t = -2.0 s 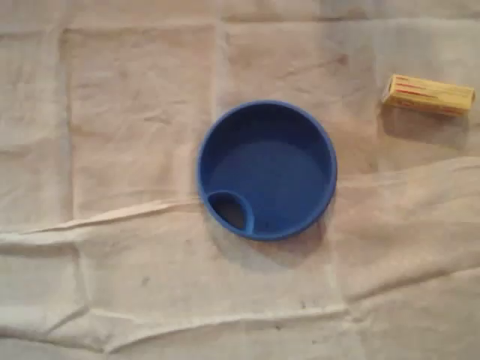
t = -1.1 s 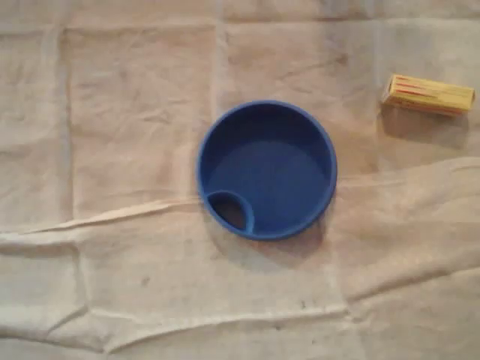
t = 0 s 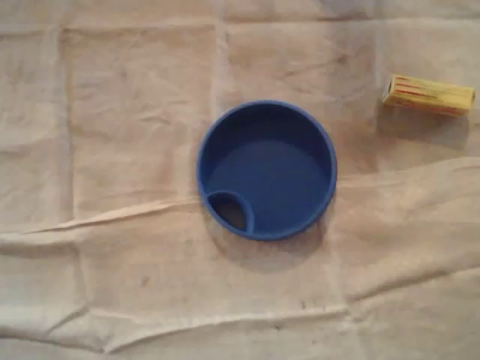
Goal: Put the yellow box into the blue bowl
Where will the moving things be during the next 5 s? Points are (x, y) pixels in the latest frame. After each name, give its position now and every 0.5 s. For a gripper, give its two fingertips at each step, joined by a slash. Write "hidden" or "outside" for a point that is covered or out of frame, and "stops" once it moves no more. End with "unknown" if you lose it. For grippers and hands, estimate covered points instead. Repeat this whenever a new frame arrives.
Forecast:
black robot gripper: outside outside outside outside outside (461, 128)/(465, 85) (450, 126)/(455, 84) (461, 129)/(464, 86) (461, 127)/(464, 86) (450, 110)/(451, 80) (448, 106)/(449, 79)

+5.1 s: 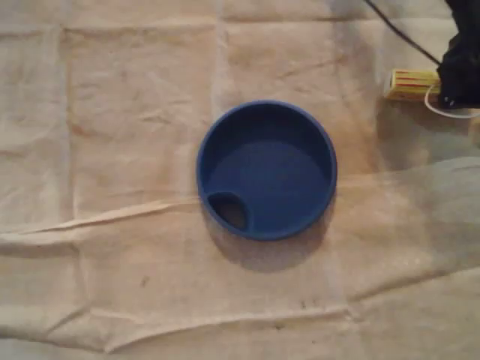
yellow box: (430, 87) (452, 90) (452, 94) (384, 121) (340, 130) (319, 143) (299, 152) (283, 161) (267, 169) (261, 172) (261, 172)
black robot gripper: (449, 106)/(449, 79) (469, 105)/(469, 78) (466, 97)/(466, 76) (398, 142)/(402, 113) (350, 150)/(357, 121) (329, 162)/(337, 133) (305, 170)/(316, 140) (281, 174)/(296, 143) (256, 178)/(276, 146) (252, 170)/(268, 147) (259, 155)/(268, 146)

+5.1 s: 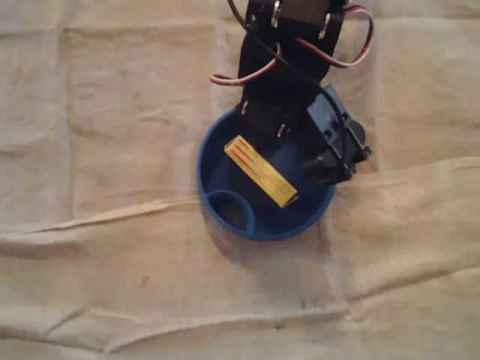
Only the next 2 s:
black robot gripper: (261, 152)/(268, 146) (283, 144)/(290, 137) (361, 71)/(365, 61) outside outside

